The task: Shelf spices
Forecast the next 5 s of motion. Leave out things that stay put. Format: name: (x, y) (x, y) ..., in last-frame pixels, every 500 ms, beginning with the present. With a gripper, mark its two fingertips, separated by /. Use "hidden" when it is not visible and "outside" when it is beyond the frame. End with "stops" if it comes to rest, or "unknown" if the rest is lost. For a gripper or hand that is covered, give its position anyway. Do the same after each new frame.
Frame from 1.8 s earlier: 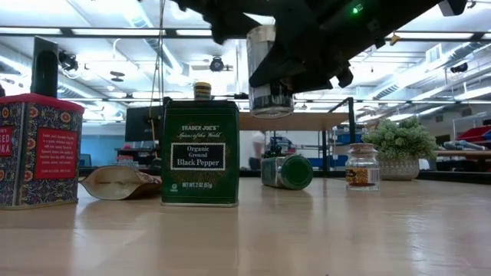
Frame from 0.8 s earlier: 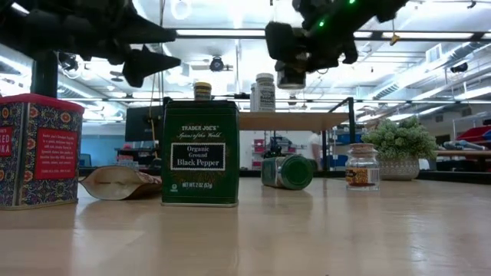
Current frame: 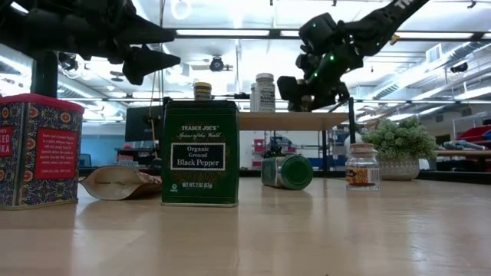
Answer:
robot's left gripper: (181, 61)/(175, 38) (181, 63)/(176, 42) (180, 64)/(176, 43) (180, 64)/(176, 44) (180, 64)/(176, 44) (180, 64)/(176, 44) (180, 64)/(176, 44) (180, 64)/(176, 43) (181, 64)/(173, 42) (183, 82)/(175, 62) (185, 65)/(173, 40)
robot's right gripper: (288, 108)/(307, 109) (283, 107)/(303, 108) (281, 104)/(300, 105) (277, 102)/(302, 103) (280, 65)/(304, 68) (305, 63)/(324, 70) (363, 64)/(379, 81) (388, 81)/(404, 96) (366, 132)/(382, 143) (320, 119)/(335, 129) (315, 121)/(330, 131)

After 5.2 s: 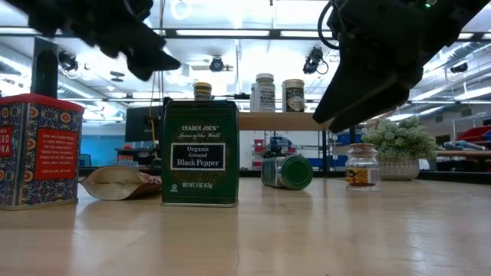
robot's left gripper: (180, 66)/(165, 45) (137, 39)/(119, 8) (118, 52)/(108, 29) (114, 60)/(116, 37) (36, 16)/outside outside outside outside outside outside outside
robot's right gripper: (315, 121)/(330, 131) (316, 122)/(330, 131) (317, 122)/(330, 131) (321, 125)/(329, 131) (335, 125)/(337, 132) (345, 129)/(342, 136) (350, 130)/(343, 135) (350, 130)/(343, 135) (349, 130)/(343, 135) (352, 131)/(344, 136) (348, 126)/(341, 134)

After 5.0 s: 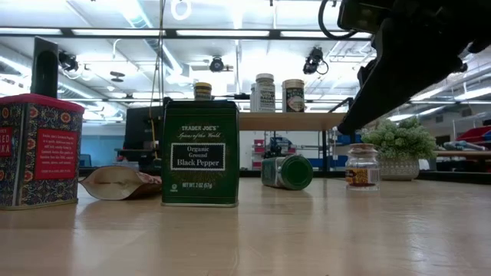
patterned paprika tin with red lid: (33, 152) (33, 152) (33, 152) (33, 152) (35, 152) (42, 152) (50, 153) (58, 152) (70, 151) (66, 150) (51, 156)
brown spice pouch: (124, 182) (124, 182) (124, 182) (124, 182) (124, 182) (127, 182) (130, 182) (135, 182) stops
robot's left gripper: outside outside outside (26, 178)/(76, 136) outside outside/(41, 174) (22, 160)/(61, 170) (52, 151)/(85, 157) (48, 168)/(78, 169) (35, 174)/(64, 175) outside/(7, 155)
robot's right gripper: (346, 125)/(340, 133) (342, 119)/(335, 128) (340, 117)/(333, 127) (338, 116)/(332, 126) (338, 116)/(332, 126) (336, 114)/(331, 125) (336, 114)/(330, 124) (334, 114)/(329, 124) (335, 111)/(330, 122) (349, 107)/(339, 120) (350, 101)/(342, 120)

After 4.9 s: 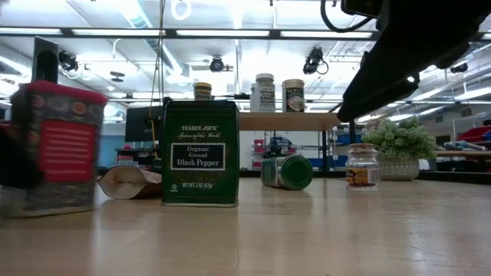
patterned paprika tin with red lid: (53, 149) (44, 175) stops
robot's left gripper: (11, 176)/(37, 178) outside outside outside (122, 11)/outside (137, 22)/(150, 23) (200, 37)/(194, 47) (219, 21)/(204, 8) (146, 25)/(123, 0) (117, 63)/(91, 39) (100, 45)/(54, 2)
robot's right gripper: (348, 101)/(340, 119) (344, 92)/(337, 114) (345, 87)/(338, 113) (310, 69)/(307, 96) (247, 34)/(253, 62) outside outside outside/(257, 32) outside/(216, 34) outside/(152, 36) outside/(152, 38)

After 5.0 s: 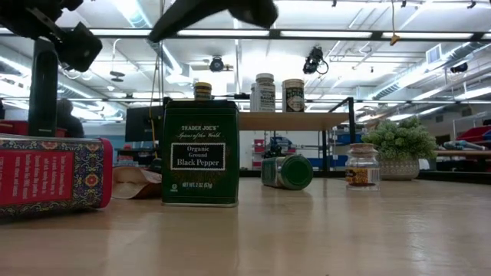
patterned paprika tin with red lid: (44, 175) (44, 175) (44, 175) (44, 175) (44, 175) (45, 175) (47, 175) (48, 175) (57, 171) (70, 165) (80, 153)
brown spice pouch: (135, 182) (135, 182) (135, 182) (135, 182) (135, 182) (135, 182) (135, 182) (135, 182) (139, 182) (145, 182) (148, 182)
robot's left gripper: (100, 45)/(54, 2) (105, 43)/outside (74, 87)/(39, 31) (58, 152)/(15, 117) (57, 179)/(28, 164) (57, 171)/(37, 159) (59, 171)/(37, 160) (83, 178)/(60, 172) (94, 191)/(73, 186) (114, 180)/(99, 178) (121, 144)/(110, 139)
robot's right gripper: outside/(152, 38) outside outside/(117, 38) (56, 89)/(130, 145) (67, 119)/(132, 164) (54, 85)/(55, 86) (79, 107)/(79, 107) (93, 136)/(93, 136) (126, 165)/(126, 165) (142, 157)/(142, 157) (139, 134)/(139, 134)

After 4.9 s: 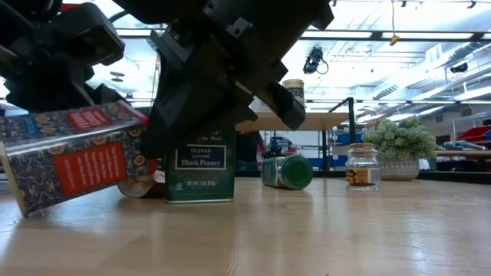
patterned paprika tin with red lid: (77, 156) (91, 144) (105, 133) (92, 137) (68, 149) stops
robot's left gripper: (122, 142)/(111, 137) (103, 150)/(89, 145) (93, 144)/(77, 139) (105, 131)/(91, 126) (89, 140)/(73, 135) (91, 103)/(77, 98) (68, 39)/(48, 28) (72, 25)/(52, 11) outside outside outside
robot's right gripper: (146, 146)/(146, 146) (112, 79)/(112, 79) (101, 75)/(101, 75) (104, 76)/(104, 76) (109, 79)/(109, 79) (138, 48)/(138, 48) outside outside outside (161, 25)/(161, 25) (174, 9)/(174, 9)

